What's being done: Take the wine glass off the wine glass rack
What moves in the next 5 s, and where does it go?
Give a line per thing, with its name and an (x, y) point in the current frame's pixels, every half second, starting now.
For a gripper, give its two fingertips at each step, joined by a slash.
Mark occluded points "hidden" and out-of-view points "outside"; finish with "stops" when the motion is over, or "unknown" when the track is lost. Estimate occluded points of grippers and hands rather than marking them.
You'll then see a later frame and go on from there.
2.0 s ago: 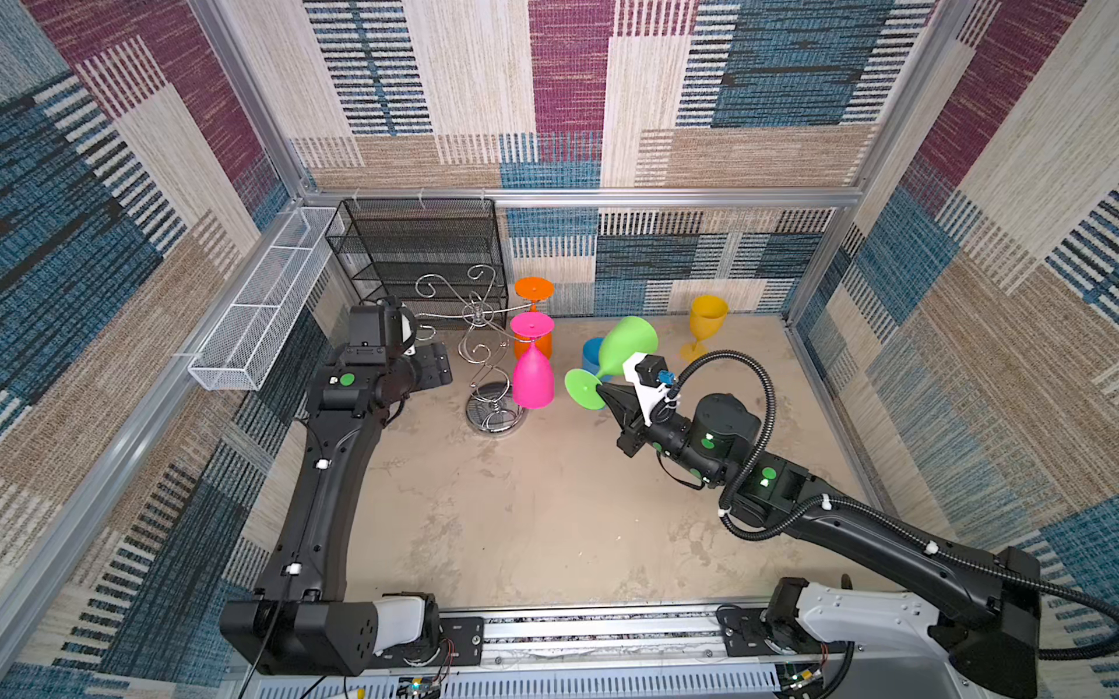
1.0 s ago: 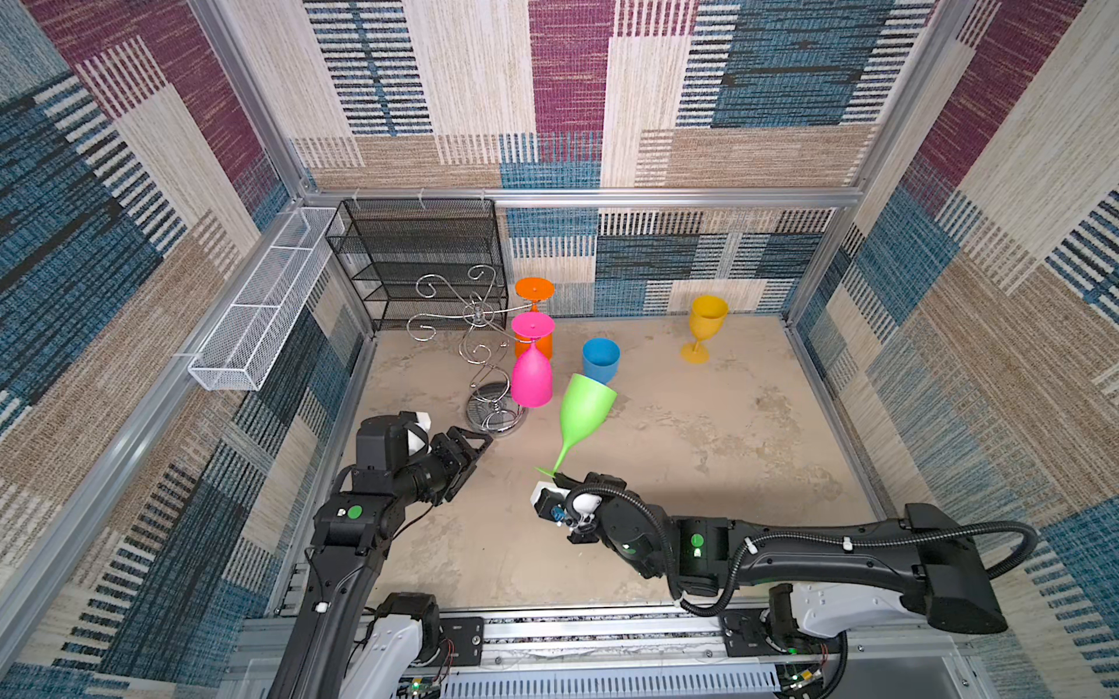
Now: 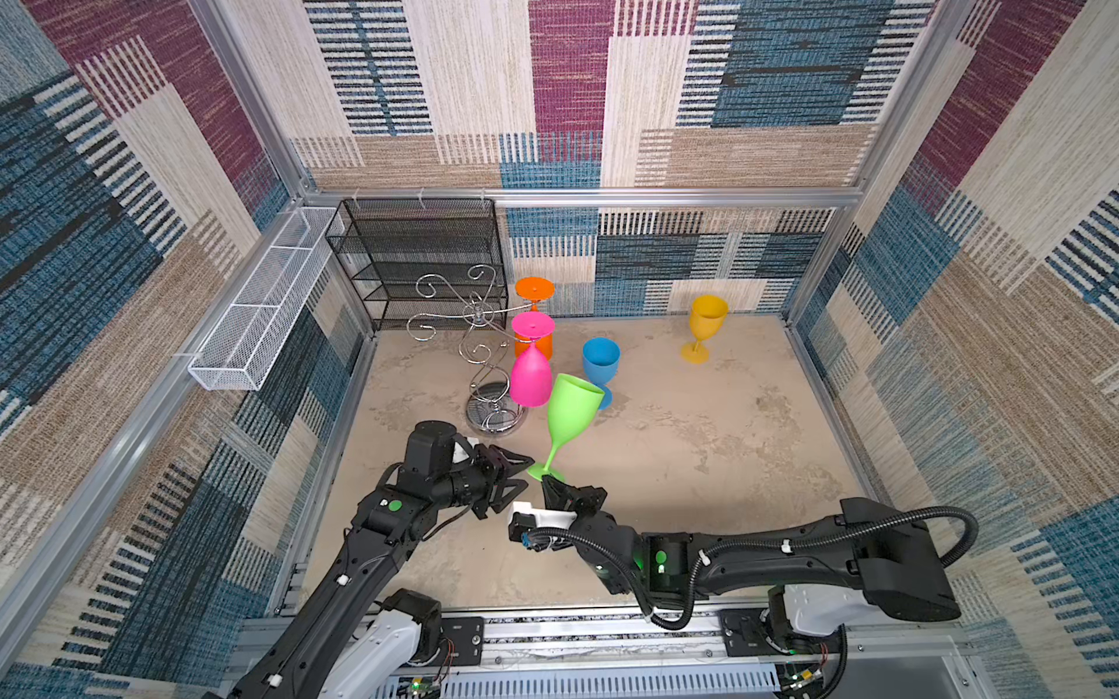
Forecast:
green wine glass: (570, 418) (572, 421) (573, 425) (573, 437) (577, 443) (583, 444) (585, 436) (587, 428) (587, 424) stops
robot's left gripper: (527, 483)/(533, 461) (541, 469)/(542, 467) (542, 472)/(543, 470) (542, 480)/(543, 478) (543, 477)/(544, 475) (546, 472)/(547, 470) (556, 458)/(557, 457) (560, 447)/(561, 446) (559, 445)/(560, 444) (558, 446)/(559, 445) (550, 452)/(562, 436)
robot's right gripper: (545, 479)/(545, 478) (544, 482)/(545, 480) (543, 488)/(549, 473) (561, 479)/(587, 442) (608, 411)/(634, 391) (600, 414)/(617, 404) (603, 408)/(618, 404) (600, 407)/(614, 405) (580, 417)/(593, 413) stops

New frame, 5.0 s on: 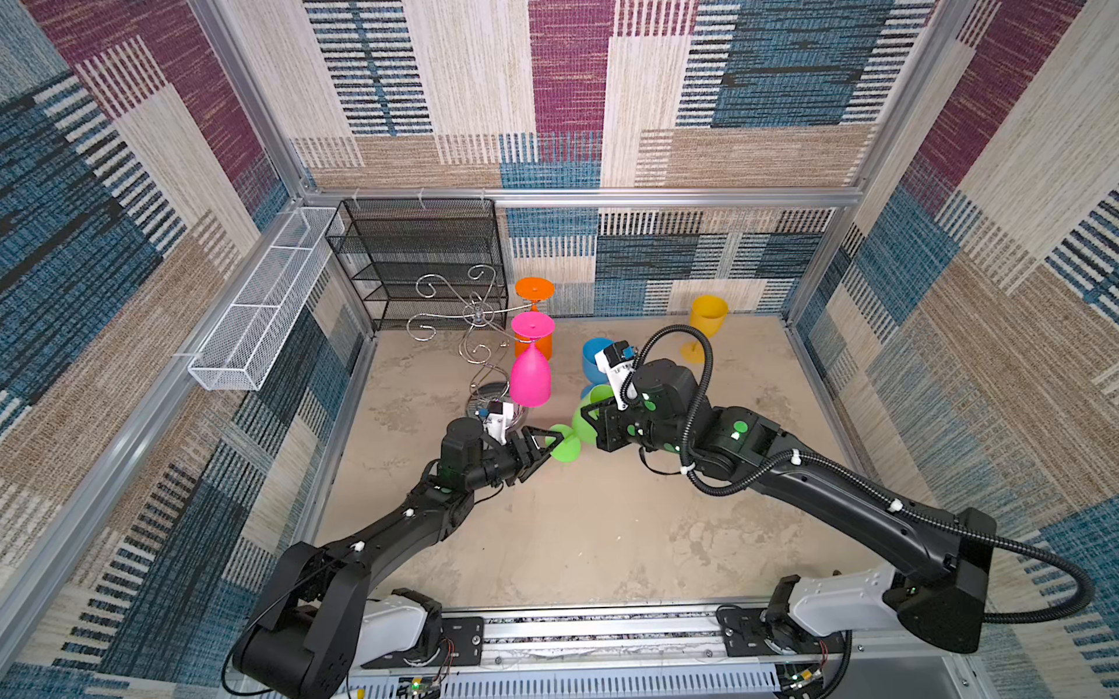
green wine glass: (587, 419) (633, 383) (671, 346) (683, 327) (671, 322) (663, 323) (660, 330) stops
robot's left gripper: (550, 451)/(562, 436) (541, 456)/(559, 439) (535, 457)/(558, 443) (527, 449)/(554, 439) (516, 425)/(547, 430) (512, 425)/(545, 448) (520, 426)/(550, 451) (522, 424)/(552, 449) (520, 419)/(552, 445) (510, 414)/(547, 437) (497, 377)/(538, 396)
robot's right gripper: (582, 412)/(585, 411) (629, 375)/(631, 375) (678, 335)/(680, 335) (679, 314)/(681, 313) (661, 307)/(664, 307) (652, 305)/(654, 305) (646, 321)/(648, 321) (642, 323)/(651, 321) (639, 299)/(669, 294) (654, 278)/(698, 273) (670, 284)/(713, 283)

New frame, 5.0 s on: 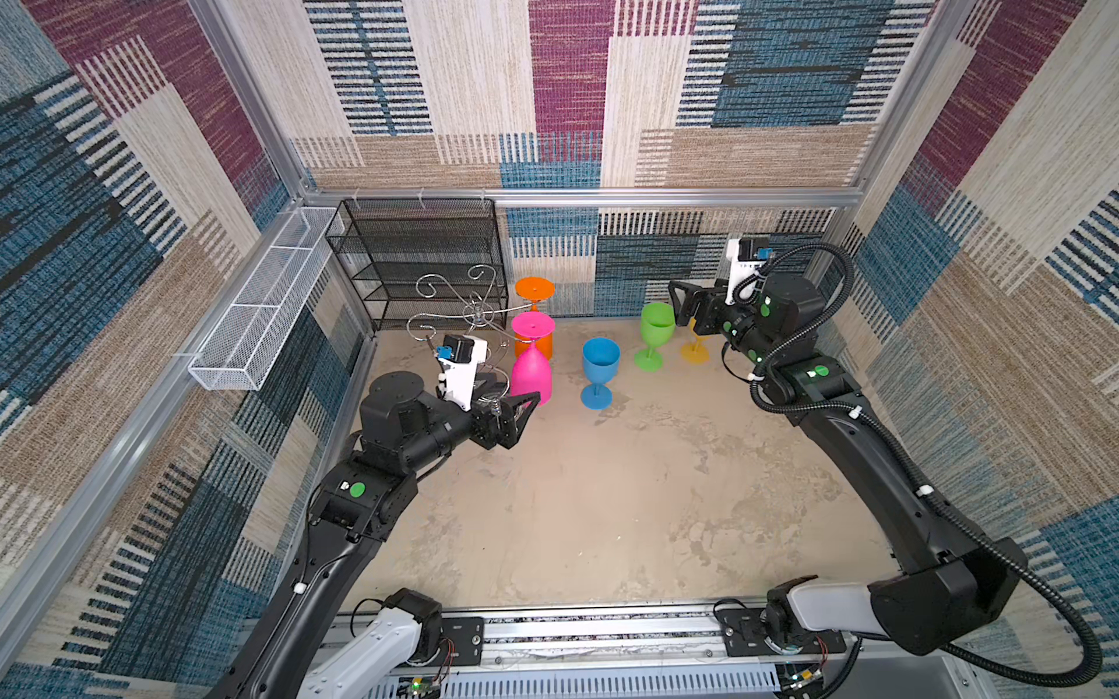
robot's left gripper: (497, 377)/(538, 396) (494, 358)/(537, 390) (490, 381)/(532, 417) stops
robot's right gripper: (670, 284)/(713, 283) (624, 286)/(653, 290) (588, 281)/(609, 295) (569, 292)/(582, 309) (550, 310)/(558, 325) (546, 313)/(550, 324) (543, 318)/(546, 325) (544, 321)/(544, 322) (546, 317)/(546, 318) (549, 325)/(549, 326) (533, 326)/(533, 327)

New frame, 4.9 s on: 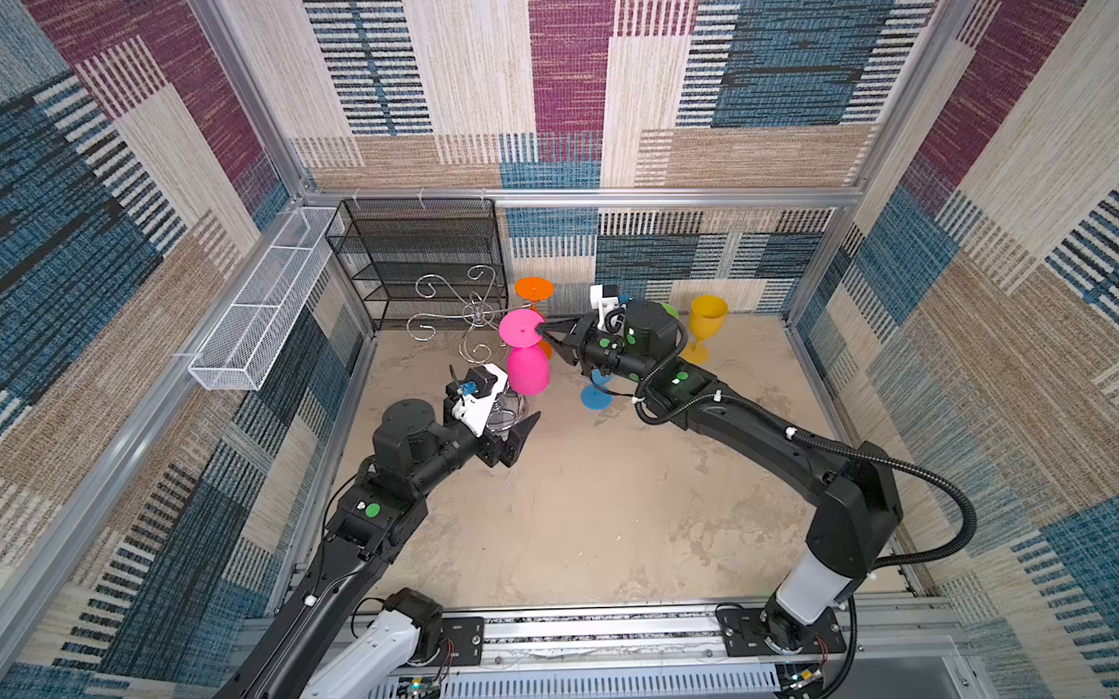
pink wine glass: (526, 353) (510, 339) (510, 341) (518, 341) (526, 342) (534, 342) (522, 338) (518, 332) (540, 327) stops
orange wine glass: (533, 322) (532, 318) (530, 316) (526, 315) (522, 313) (518, 311) stops
robot's right gripper: (537, 328)/(538, 329) (520, 311)/(520, 312) (518, 309)/(518, 310) (543, 310)/(543, 312) (558, 307)/(558, 308) (548, 315)/(548, 316) (528, 315)/(529, 317) (523, 301)/(524, 302) (552, 296)/(553, 297) stops

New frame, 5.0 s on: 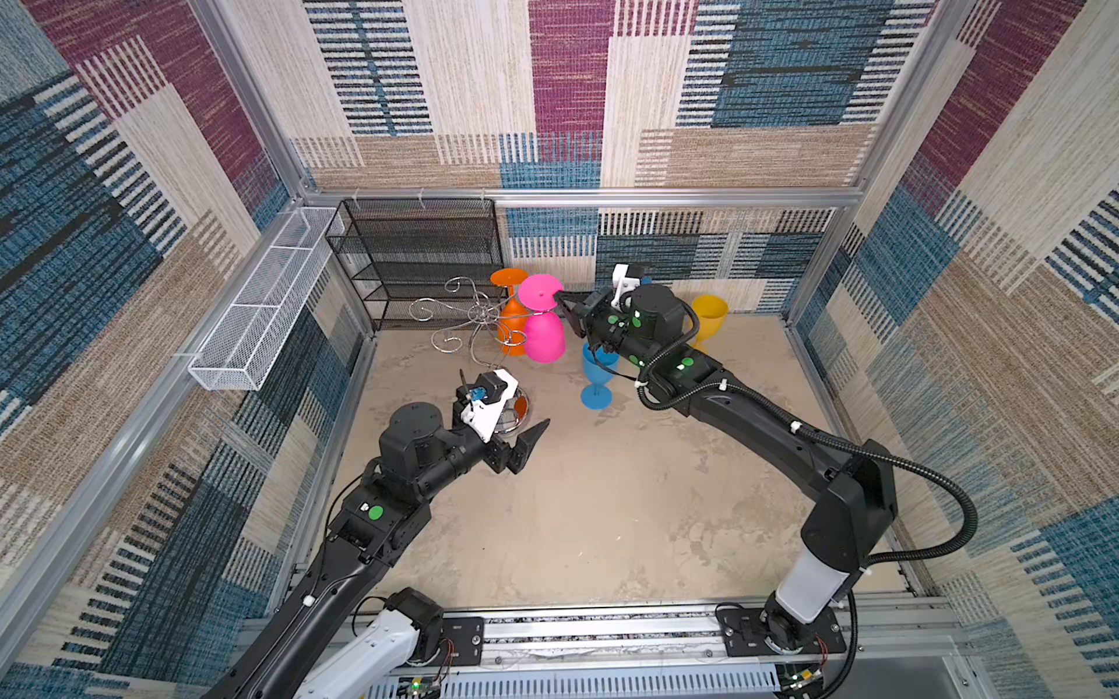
pink wine glass: (544, 322) (526, 329) (521, 325) (522, 320) (526, 322) (537, 330) (550, 329) (574, 315) (600, 297) (643, 295) (657, 317)
robot's right gripper: (555, 294)/(556, 296) (534, 305)/(534, 306) (528, 290)/(528, 291) (528, 276)/(528, 278) (534, 281)/(534, 282) (547, 289)/(548, 291) (563, 287)/(564, 288) (589, 280)/(589, 282) (613, 266)/(613, 267) (651, 278)/(652, 279) (652, 316)/(653, 316)

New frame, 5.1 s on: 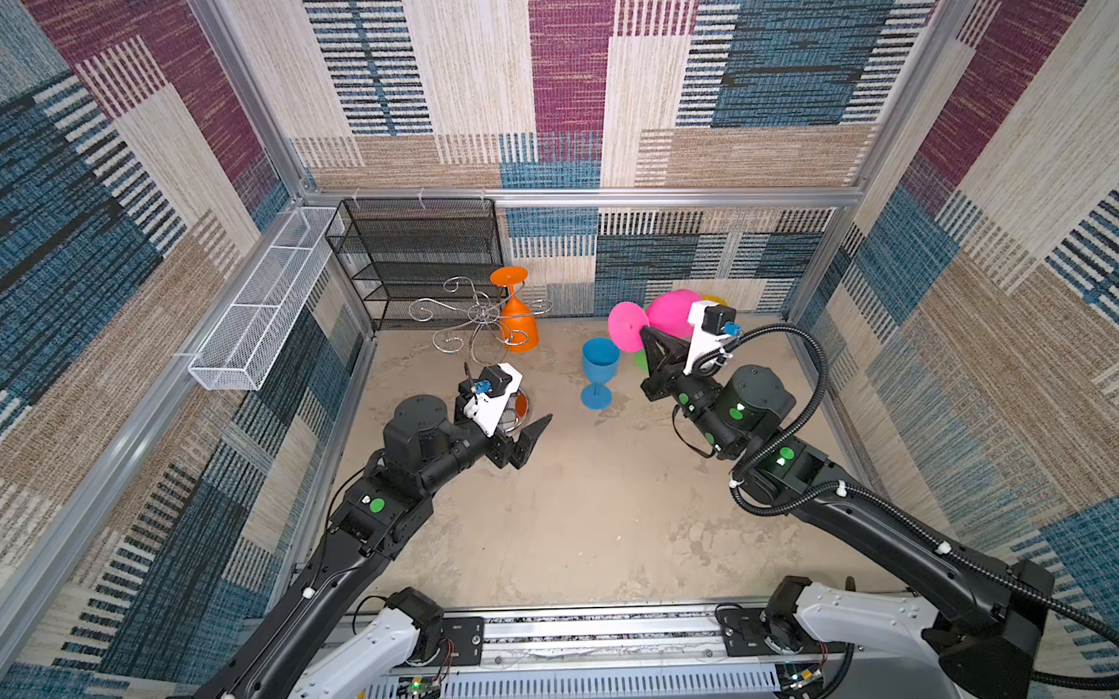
pink wine glass: (659, 322) (659, 328) (653, 338) (636, 352) (620, 367) (608, 375) (602, 374) (602, 374) (606, 384) (601, 400) (595, 419)
robot's left gripper: (510, 382)/(550, 416) (503, 372)/(544, 405) (513, 395)/(546, 409) (519, 406)/(546, 401) (541, 427)/(557, 409) (553, 433)/(566, 414) (565, 432)/(573, 416) (572, 423)/(573, 420) (580, 426)/(581, 423) (570, 437)/(571, 435) (563, 449)/(564, 448)
robot's right gripper: (642, 330)/(644, 330) (615, 369)/(617, 368) (623, 385)/(625, 383) (596, 417)/(598, 416) (587, 439)/(588, 437) (585, 441)/(586, 440) (576, 442)/(577, 441) (573, 439)/(573, 438) (568, 447)/(585, 421) (582, 443)/(614, 406) (598, 396)/(631, 368)

